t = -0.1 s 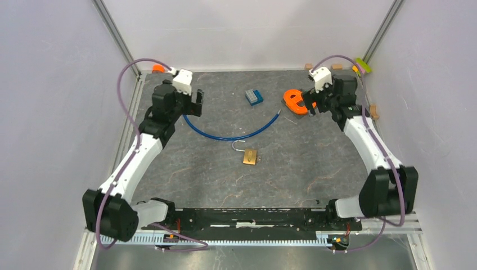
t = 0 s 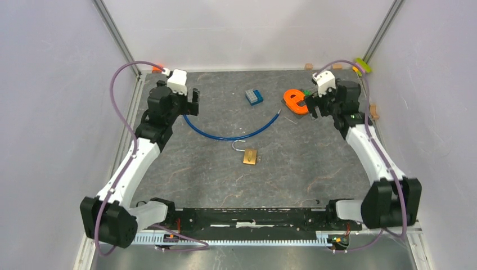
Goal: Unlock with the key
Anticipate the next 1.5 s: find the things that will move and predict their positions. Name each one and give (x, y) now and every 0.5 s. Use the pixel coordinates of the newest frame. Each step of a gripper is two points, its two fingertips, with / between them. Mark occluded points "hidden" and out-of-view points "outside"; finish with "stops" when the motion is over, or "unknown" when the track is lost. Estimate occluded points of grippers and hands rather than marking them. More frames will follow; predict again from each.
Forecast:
robot's left gripper: (176, 93)/(198, 98) (165, 107)/(188, 108) (165, 111)/(187, 112) (166, 117)/(188, 118)
robot's right gripper: (309, 107)/(329, 96) (314, 114)/(336, 106) (315, 121)/(337, 113) (320, 129)/(343, 122)

